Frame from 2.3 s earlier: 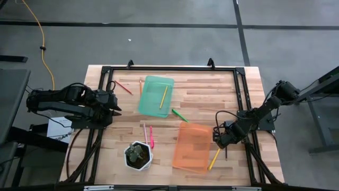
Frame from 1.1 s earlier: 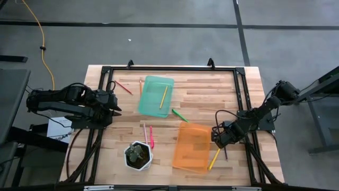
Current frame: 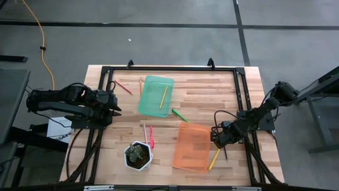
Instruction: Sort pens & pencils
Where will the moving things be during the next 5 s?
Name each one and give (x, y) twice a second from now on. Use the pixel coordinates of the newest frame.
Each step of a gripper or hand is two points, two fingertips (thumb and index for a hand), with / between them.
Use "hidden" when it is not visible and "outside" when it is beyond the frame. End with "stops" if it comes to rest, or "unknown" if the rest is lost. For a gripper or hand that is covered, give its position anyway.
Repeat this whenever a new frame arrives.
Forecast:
dark pencil: (224, 146) (222, 145) (222, 141) (221, 136) (218, 123) (205, 111) (185, 97) (168, 93) (161, 92) (155, 97) (155, 97)
human hand: outside outside outside outside outside outside outside (293, 104)/(286, 97) (269, 73)/(263, 70) (281, 24)/(274, 23) outside
robot's left gripper: (121, 111)/(121, 115) (121, 111)/(121, 115) (121, 111)/(121, 115) (121, 111)/(121, 115) (121, 111)/(121, 115) (121, 111)/(121, 115) (122, 111)/(122, 115) (122, 111)/(122, 115) (122, 112)/(122, 115) (122, 109)/(122, 113) (126, 104)/(127, 108)
robot's right gripper: (222, 142)/(224, 142) (222, 142)/(223, 142) (221, 142)/(221, 142) (221, 134)/(221, 134) (219, 119)/(219, 119) (207, 105)/(207, 105) (184, 90)/(184, 91) (167, 89)/(167, 89) (160, 88)/(160, 88) (158, 87)/(160, 87) (155, 84)/(157, 83)

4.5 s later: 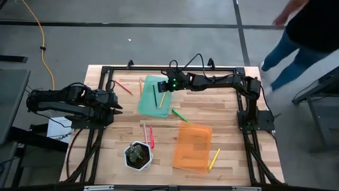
robot's left gripper: (122, 109)/(122, 113) (126, 104)/(127, 108) (123, 80)/(125, 83) (127, 80)/(129, 83) (127, 80)/(129, 82) (123, 81)/(126, 82) (124, 83)/(127, 83) (125, 84)/(128, 84) (125, 87)/(129, 87) (126, 87)/(129, 87) (124, 89)/(127, 91)
robot's right gripper: (158, 87)/(160, 87) (155, 84)/(157, 83) (168, 83)/(170, 82) (173, 81)/(175, 80) (178, 79)/(180, 78) (179, 79)/(180, 77) (180, 77)/(181, 75) (180, 74)/(181, 72) (182, 71)/(183, 70) (185, 66)/(186, 65) (186, 64)/(187, 63)

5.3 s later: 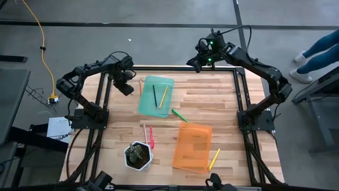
robot's left gripper: (122, 92)/(124, 94) (125, 94)/(127, 96) (135, 88)/(138, 88) (132, 86)/(135, 85) (129, 88)/(132, 87) (125, 90)/(128, 88) (128, 90)/(131, 88) (126, 90)/(128, 88) stops

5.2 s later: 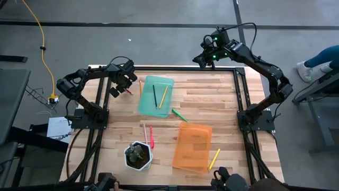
red pencil: (123, 88) (123, 88) (123, 88) (124, 87) (124, 87) (123, 85) (124, 84) (131, 82) (137, 80) (147, 83) (151, 85)
robot's left gripper: (125, 91)/(127, 89) (126, 91)/(129, 89) (126, 91)/(128, 89) (127, 91)/(128, 89) (127, 90)/(128, 90) (128, 90)/(128, 90) (126, 88)/(126, 88) (127, 82)/(128, 82) (139, 84)/(139, 84) (149, 90)/(149, 90) (151, 91)/(151, 91)

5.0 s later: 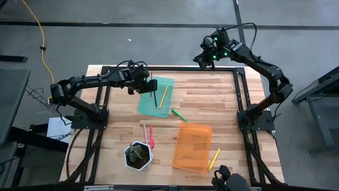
dark pencil: (155, 97) (155, 97) (155, 97) (155, 97) (155, 97) (156, 97) (157, 97) (159, 98) stops
red pencil: (151, 85) (150, 94) (149, 94) (149, 94) (149, 94) (150, 94) (152, 95) (154, 95) (154, 95) (155, 95) (157, 94)
robot's left gripper: (151, 91)/(151, 91) (150, 91)/(154, 90) (141, 85)/(146, 84) (131, 80)/(135, 79) (135, 83)/(140, 81) (138, 85)/(142, 84) (140, 85)/(144, 84) (142, 86)/(146, 85) (138, 87)/(143, 86) (144, 86)/(149, 85) (143, 84)/(147, 84)

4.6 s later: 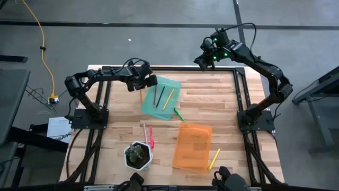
robot's left gripper: (145, 87)/(150, 86) (140, 84)/(144, 84) (136, 86)/(141, 85) (137, 87)/(142, 87) (138, 88)/(142, 88) stops

